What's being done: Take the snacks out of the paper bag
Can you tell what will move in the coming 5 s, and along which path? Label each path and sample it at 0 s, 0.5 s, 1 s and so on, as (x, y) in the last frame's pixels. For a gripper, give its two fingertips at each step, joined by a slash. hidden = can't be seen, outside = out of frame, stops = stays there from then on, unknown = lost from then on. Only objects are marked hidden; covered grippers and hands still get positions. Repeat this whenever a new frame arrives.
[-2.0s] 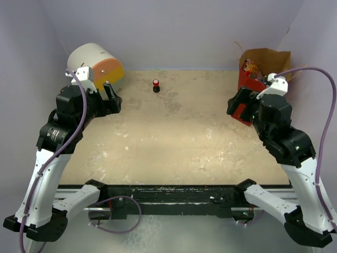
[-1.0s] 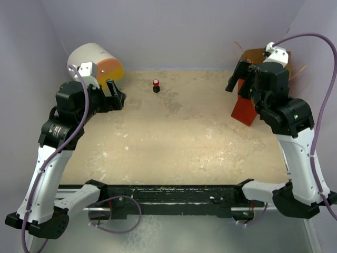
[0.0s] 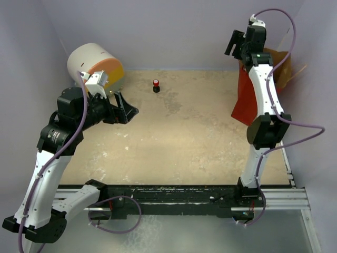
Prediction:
red paper bag: (260, 84) (259, 84) (247, 88) (201, 105) (166, 119) (162, 120) (162, 120) (162, 120) (148, 120) (124, 120) (121, 125)
large red snack bag: (253, 75) hidden (234, 83) (193, 105) (160, 121) (157, 121) (157, 121) (157, 121) (143, 118) (119, 116) (119, 127)
silver snack packet: hidden (271, 85) hidden hidden (176, 116) (176, 116) (176, 116) (176, 116) (162, 117) (136, 118) (127, 115)
robot's left gripper: (121, 108)/(138, 110) (117, 109)/(135, 112) (119, 109)/(137, 111) (120, 112)/(138, 111) (110, 117)/(127, 113) (113, 111)/(130, 105) (115, 109)/(133, 101) (122, 103)/(131, 99) (123, 94)/(123, 94) (110, 74)/(110, 74) (128, 97)/(128, 97)
robot's right gripper: (228, 49)/(243, 54) (228, 52)/(228, 52) (208, 75)/(208, 75) (159, 106)/(159, 106) (130, 109)/(132, 108) (146, 104)/(163, 98) (178, 103)/(199, 99) (188, 104)/(200, 105) (184, 101)/(184, 101) (143, 115)/(143, 115) (159, 139)/(165, 137)

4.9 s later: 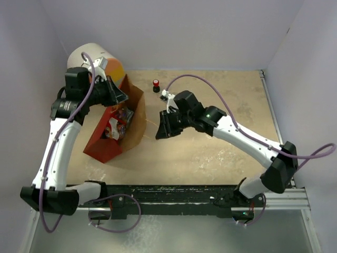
red paper bag: (118, 122) (128, 132) (131, 136) (131, 137) (131, 136) (131, 134) (131, 134) (131, 134) (132, 134) stops
large red snack bag: (114, 125) (135, 131) (141, 134) (141, 135) (143, 136) (147, 136) (166, 125) (191, 108) (208, 91) (213, 100) (217, 106)
silver snack packet: (127, 115) hidden hidden hidden hidden hidden hidden hidden (145, 135) stops
robot's left gripper: (128, 96)/(128, 96) (127, 97)/(127, 97) (128, 98)/(128, 98) (130, 98)/(130, 98) (131, 102)/(131, 102) (126, 101)/(126, 101) (122, 98)/(122, 98) (122, 98)/(122, 98) (127, 101)/(127, 101) (130, 105)/(130, 105) (134, 109)/(134, 109)
robot's right gripper: (156, 137)/(159, 136) (157, 124)/(168, 122) (153, 136)/(163, 141) (146, 140)/(153, 147) (144, 142)/(145, 143) (146, 134)/(146, 134) (170, 133)/(170, 133) (205, 103)/(205, 103) (212, 79)/(212, 79) (221, 91)/(221, 91) (225, 111)/(227, 113)

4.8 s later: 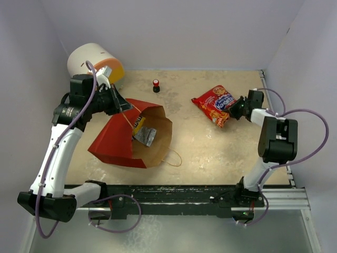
silver snack packet: (145, 136) (146, 136) (146, 137) (146, 136) (145, 136) (145, 136) (147, 139) (159, 142) (196, 138) (192, 121) (187, 117)
robot's left gripper: (132, 106)/(132, 106) (133, 115)/(133, 115) (131, 118)/(131, 118) (132, 118)/(132, 118) (132, 120)/(132, 120) (134, 121)/(134, 121) (133, 123)/(133, 123) (130, 120)/(130, 120) stops
robot's right gripper: (223, 110)/(223, 111) (226, 121)/(231, 127) (181, 124)/(191, 125) (148, 141)/(159, 142) (147, 140)/(156, 144) (145, 134)/(152, 140) (149, 135)/(149, 135) (155, 146)/(155, 146) (201, 139)/(201, 139) (195, 120)/(195, 120) (189, 115)/(189, 115)

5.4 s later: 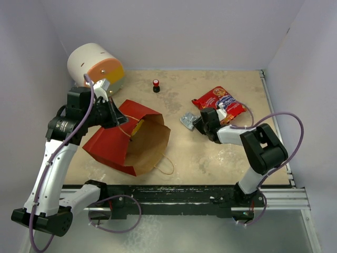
yellow M&M's packet: (135, 127) (135, 127) (135, 127) (135, 127) (135, 127) (135, 127) hidden hidden (138, 129) (150, 143) (182, 142)
robot's left gripper: (128, 119)/(128, 119) (129, 119)/(129, 119) (127, 115)/(127, 115) (124, 120)/(124, 120) (124, 120)/(124, 120) (125, 117)/(125, 117) (128, 117)/(128, 117) (129, 118)/(129, 118) (127, 117)/(127, 117) (126, 113)/(126, 113) (123, 114)/(123, 114)
robot's right gripper: (194, 122)/(197, 125) (194, 127)/(203, 130) (157, 149)/(167, 145) (125, 149)/(135, 144) (131, 147)/(138, 137) (136, 144)/(136, 132) (134, 142)/(130, 130) (128, 131)/(127, 125) (135, 132)/(134, 131) (142, 153)/(142, 152) (185, 136)/(185, 136)

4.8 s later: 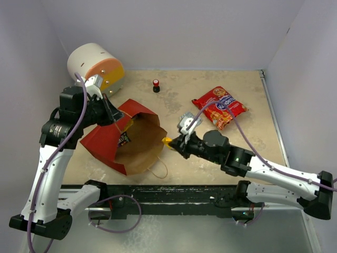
yellow M&M's packet: (172, 144) (204, 139) (203, 133) stops
purple-brown M&M's packet: (123, 140) (123, 140) (123, 140) (123, 140) (123, 140) (123, 140) hidden hidden hidden (127, 130) (146, 148)
robot's left gripper: (124, 114)/(124, 114) (123, 114)/(123, 114) (122, 115)/(122, 115) (122, 115)/(122, 115) (122, 116)/(122, 116) (124, 119)/(124, 119) (123, 119)/(123, 119) (124, 120)/(124, 120) (123, 123)/(123, 123) (122, 120)/(122, 120) (122, 115)/(122, 115)
robot's right gripper: (169, 142)/(169, 142) (198, 128)/(199, 127) (202, 126)/(202, 126) (188, 124)/(202, 118) (170, 155)/(175, 140) (143, 156)/(139, 141) (126, 150)/(121, 137) (118, 143)/(114, 131) (120, 135)/(120, 134) (123, 136)/(123, 136) (143, 153)/(143, 153)

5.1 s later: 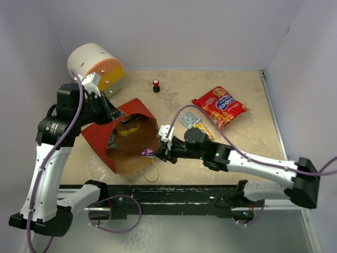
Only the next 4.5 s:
purple-brown M&M's packet: (151, 153) (196, 128) (195, 133) (197, 136) (197, 137) hidden (197, 137) (197, 137) hidden hidden
robot's left gripper: (123, 113)/(123, 113) (124, 110)/(124, 110) (124, 109)/(124, 109) (126, 109)/(126, 109) (127, 110)/(127, 110) (127, 111)/(127, 111) (127, 115)/(127, 115) (126, 117)/(126, 117) stops
robot's right gripper: (154, 153)/(154, 153) (197, 130)/(197, 130) (194, 133)/(194, 133) (194, 137)/(198, 134) (183, 134)/(190, 129) (158, 154)/(160, 143) (137, 157)/(136, 147) (130, 141)/(128, 130) (127, 134)/(126, 128) (128, 136)/(128, 136)

